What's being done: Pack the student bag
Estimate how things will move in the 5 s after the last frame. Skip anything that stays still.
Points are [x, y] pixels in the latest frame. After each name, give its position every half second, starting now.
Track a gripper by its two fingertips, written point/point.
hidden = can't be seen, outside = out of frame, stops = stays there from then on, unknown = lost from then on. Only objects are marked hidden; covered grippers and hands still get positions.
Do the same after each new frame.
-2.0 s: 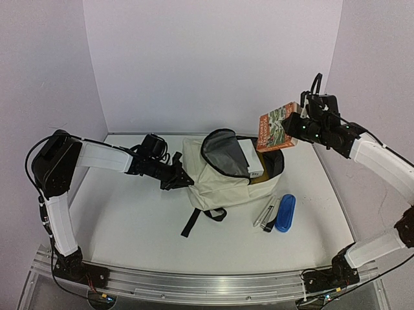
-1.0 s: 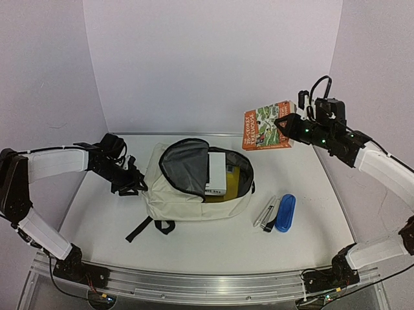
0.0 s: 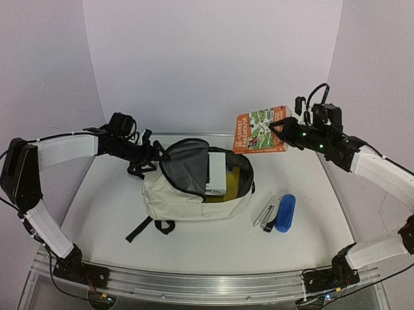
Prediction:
cream backpack: [195, 182] [192, 181] [188, 179] [184, 177] [178, 175] [173, 176] [167, 177] [163, 178] stops
orange paperback book: [262, 130] [245, 141] [229, 151] [214, 160] [212, 161] [197, 164] [182, 167] [171, 169] [172, 171] [170, 172] [164, 172]
left gripper: [157, 169]/[170, 158] [160, 157]/[169, 149] [163, 145]/[168, 141] [166, 134]/[167, 132] [163, 127]/[164, 125] [164, 126]/[165, 124] [166, 125]/[166, 123] [167, 125]/[167, 122] [165, 124]/[166, 122] [164, 124]/[164, 121] [166, 126]/[167, 124]
right gripper: [268, 125]/[271, 127] [253, 135]/[256, 137] [238, 145]/[240, 148] [224, 152]/[226, 156] [222, 156]/[224, 160] [205, 158]/[207, 162] [189, 161]/[191, 165] [176, 163]/[178, 167] [185, 167]/[187, 171] [190, 170]/[192, 173] [184, 168]/[186, 170]

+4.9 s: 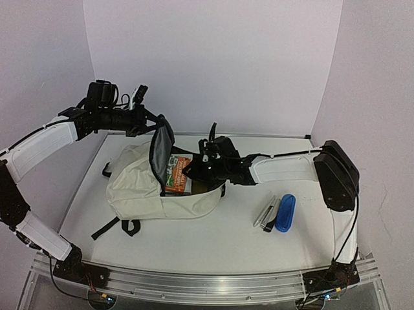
left gripper: [164, 124]/[164, 121] [183, 140]/[184, 138] [207, 165]/[210, 163] [174, 172]/[187, 165] [144, 179]/[165, 167] [134, 188]/[154, 172] [135, 169]/[153, 155] [138, 146]/[153, 136] [150, 140]/[161, 133] [164, 154]/[175, 147] [147, 160]/[158, 153]
right gripper: [182, 170]/[184, 172] [196, 155]/[197, 155] [224, 136]/[226, 134] [215, 140]/[220, 143] [204, 145]/[212, 151] [202, 151]/[207, 154] [196, 173]/[198, 175] [187, 187]/[190, 190] [187, 174]/[194, 180] [202, 169]/[212, 175] [198, 191]/[206, 196]

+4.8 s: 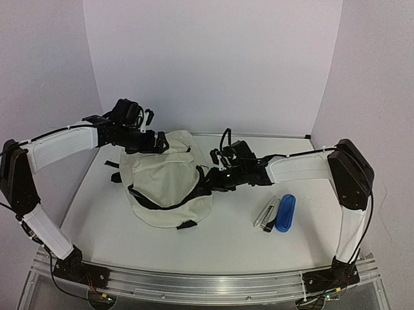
left gripper: [160, 153]/[169, 147] [127, 169]/[142, 162] [165, 173]/[177, 165] [195, 188]/[204, 182] [187, 179]/[192, 175] [181, 167]/[184, 165] [181, 167]/[184, 165] [181, 167]/[184, 165] [182, 164]/[188, 160] [184, 161]/[193, 156] [186, 160]/[198, 153]
right gripper: [201, 184]/[209, 189] [193, 201]/[201, 206] [204, 193]/[214, 198] [226, 167]/[239, 174] [212, 169]/[224, 177] [189, 171]/[199, 178] [182, 173]/[189, 179] [184, 174]/[188, 179] [189, 173]/[192, 177] [195, 171]/[198, 174] [201, 172]/[204, 174]

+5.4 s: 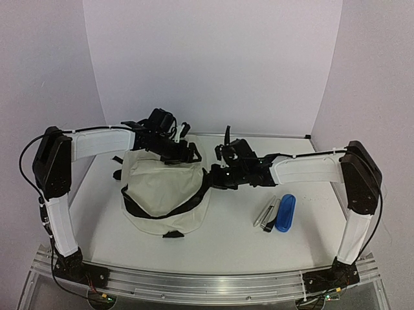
cream backpack: [166, 184] [165, 185] [163, 185] [163, 185] [163, 185] [163, 185] [166, 184] [169, 184] [172, 182] [175, 177] [177, 172]
left gripper: [185, 163]/[202, 160] [189, 162]/[205, 157] [188, 162]/[204, 156] [189, 169]/[204, 162] [191, 176]/[205, 169] [193, 184]/[205, 176] [201, 181]/[209, 176] [209, 178]/[213, 175] [216, 172]/[218, 170] [222, 162]/[224, 160] [227, 152]/[229, 149]
right gripper: [207, 180]/[209, 182] [207, 192]/[209, 194] [191, 211]/[193, 213] [192, 212]/[194, 214] [193, 212]/[196, 214] [195, 213]/[197, 215] [196, 210]/[198, 212] [197, 206]/[199, 208] [196, 203]/[197, 205] [192, 201]/[194, 202] [188, 198]/[190, 200]

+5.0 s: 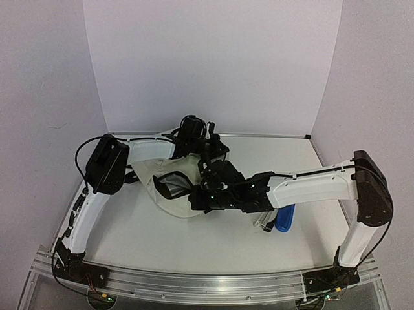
left gripper: [228, 152]/[230, 150] [221, 148]/[227, 143] [194, 129]/[204, 123] [177, 160]/[185, 152] [175, 160]/[178, 158] [177, 159]/[180, 158] [177, 160]/[180, 158] [175, 163]/[179, 159] [180, 167]/[188, 159] [184, 182]/[192, 175] [188, 202]/[195, 198]
right gripper: [188, 198]/[190, 200] [192, 195]/[193, 197] [195, 191]/[197, 193] [195, 193]/[197, 195] [197, 191]/[198, 192] [189, 193]/[191, 195] [173, 197]/[175, 199] [179, 204]/[188, 212] [203, 175]/[214, 185] [208, 170]/[220, 180] [206, 174]/[218, 182]

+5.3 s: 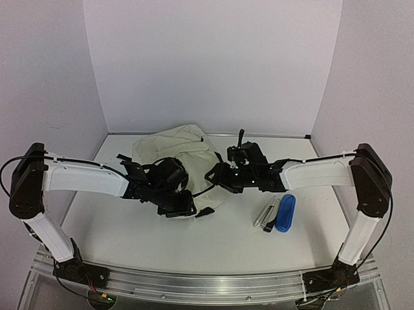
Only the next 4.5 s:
cream backpack: [180, 171] [179, 170] [180, 170] [185, 167] [187, 166] [186, 167] stops
left gripper: [190, 215]/[197, 212] [189, 211]/[192, 210] [182, 205]/[184, 203] [170, 198]/[172, 196] [162, 191]/[164, 189] [161, 192]/[162, 190] [160, 192]/[162, 190] [160, 192]/[161, 190] [157, 193]/[158, 191] [153, 189]/[154, 187]
right gripper: [205, 176]/[217, 184] [209, 178]/[214, 182] [213, 177]/[214, 179] [222, 170]/[223, 172] [224, 165]/[226, 167] [202, 150]/[219, 168] [170, 187]/[188, 201] [167, 191]/[186, 205] [172, 198]/[189, 210] [180, 200]/[197, 212]

